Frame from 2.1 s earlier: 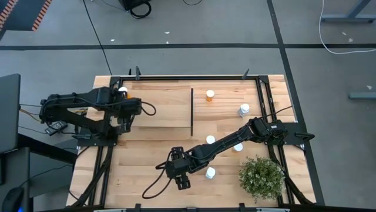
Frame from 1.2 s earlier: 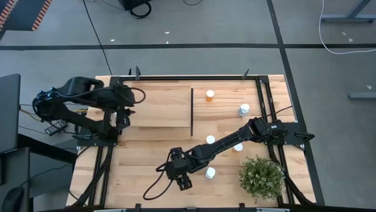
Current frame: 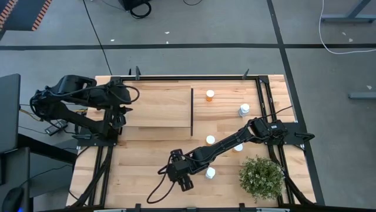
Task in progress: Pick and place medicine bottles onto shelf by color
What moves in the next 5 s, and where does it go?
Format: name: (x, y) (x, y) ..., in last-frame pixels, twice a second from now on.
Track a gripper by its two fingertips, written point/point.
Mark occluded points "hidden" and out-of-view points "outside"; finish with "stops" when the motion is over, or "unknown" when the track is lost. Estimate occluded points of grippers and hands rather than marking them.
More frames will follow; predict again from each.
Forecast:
robot's left gripper: (132, 104)/(133, 110) (130, 104)/(131, 109) (129, 104)/(130, 109) (122, 102)/(124, 106) (121, 101)/(122, 106) (121, 101)/(123, 106) (121, 100)/(123, 105) stops
robot's right gripper: (176, 179)/(173, 168) (176, 179)/(174, 168) (173, 178)/(172, 170) (161, 152)/(163, 143) (174, 104)/(178, 98) (180, 100)/(184, 93) (179, 100)/(184, 93) (180, 99)/(187, 89) (194, 112)/(202, 102) (203, 140)/(210, 129) (207, 149)/(212, 138)

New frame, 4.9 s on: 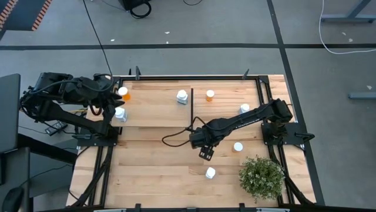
robot's left gripper: (123, 98)/(125, 103) (123, 100)/(126, 104) (127, 105)/(130, 109) (128, 105)/(130, 110) (128, 105)/(130, 109) (129, 105)/(131, 109) (131, 104)/(133, 108) (135, 103)/(137, 107) stops
robot's right gripper: (208, 150)/(213, 139) (209, 147)/(214, 136) (211, 146)/(215, 135) (211, 146)/(214, 136) (211, 143)/(213, 135) (209, 145)/(212, 135) (209, 145)/(213, 134) (208, 145)/(212, 135) (208, 144)/(212, 137) (209, 147)/(212, 140) (194, 133)/(199, 126)

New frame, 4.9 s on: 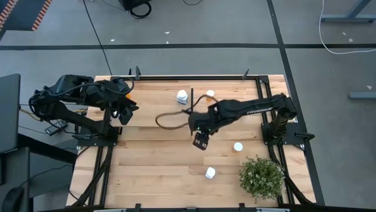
orange pill bottle with white cap: hidden (184, 117) (170, 117) (180, 112) (180, 114) stops
robot's left gripper: (137, 104)/(139, 108) (137, 104)/(139, 108) (137, 104)/(139, 108) (137, 104)/(139, 108) (155, 106)/(157, 109) (165, 113)/(167, 116) (146, 110)/(149, 114) (143, 108)/(145, 111) (142, 108)/(145, 111) (145, 109)/(147, 113) (152, 116)/(154, 120)
robot's right gripper: (198, 138)/(202, 130) (184, 120)/(189, 113) (171, 119)/(176, 112) (180, 114)/(184, 106) (181, 116)/(185, 108) (182, 116)/(185, 108) (181, 116)/(184, 107) (183, 120)/(186, 111) (181, 120)/(184, 111) (187, 116)/(191, 108) (201, 117)/(206, 108)

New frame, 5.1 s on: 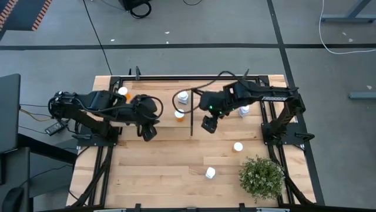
robot's left gripper: (157, 118)/(159, 122) (183, 134)/(185, 138) (205, 153)/(208, 160) (210, 160)/(216, 173) (210, 161)/(215, 177) (212, 164)/(215, 181) (212, 166)/(214, 181) (212, 167)/(214, 180) (212, 168)/(214, 178) (213, 169)/(215, 178) (208, 159)/(210, 168)
robot's right gripper: (204, 122)/(210, 112) (215, 117)/(222, 107) (227, 100)/(234, 89) (230, 94)/(238, 83) stops

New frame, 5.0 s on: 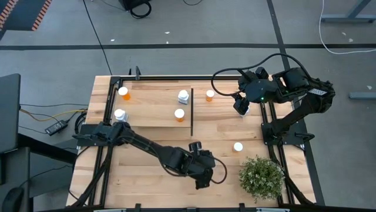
white medicine bottle: hidden hidden hidden (137, 99) (146, 98) stops
robot's left gripper: (208, 159)/(210, 168) (189, 133)/(192, 142) (155, 111)/(160, 120) (137, 95)/(143, 101) (147, 95)/(152, 101) (146, 90)/(151, 96) (145, 89)/(150, 95) (144, 88)/(150, 95) (147, 84)/(153, 91) (159, 84)/(164, 89) (160, 89)/(162, 92)
robot's right gripper: (231, 95)/(239, 84) (231, 93)/(239, 82) (231, 89)/(241, 79) (231, 83)/(243, 75) (225, 84)/(237, 77) (225, 85)/(236, 77) stops

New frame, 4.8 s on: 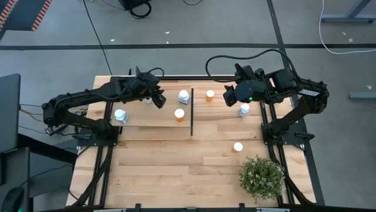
robot's left gripper: (161, 87)/(164, 91) (157, 89)/(159, 91) (153, 92)/(155, 93) (162, 91)/(164, 92) (162, 94)/(164, 96) (161, 96)/(162, 99) (161, 99)/(163, 104) (162, 103)/(164, 112) (162, 107)/(163, 114) (161, 109)/(163, 116) (160, 110)/(162, 116)
robot's right gripper: (225, 87)/(236, 79) (225, 87)/(236, 80) (225, 87)/(236, 79) (225, 87)/(236, 80) (222, 99)/(231, 91) (232, 105)/(241, 100) (239, 109)/(250, 102) (241, 112)/(253, 106) (241, 113)/(252, 108) (241, 112)/(249, 108) (243, 112)/(249, 109)

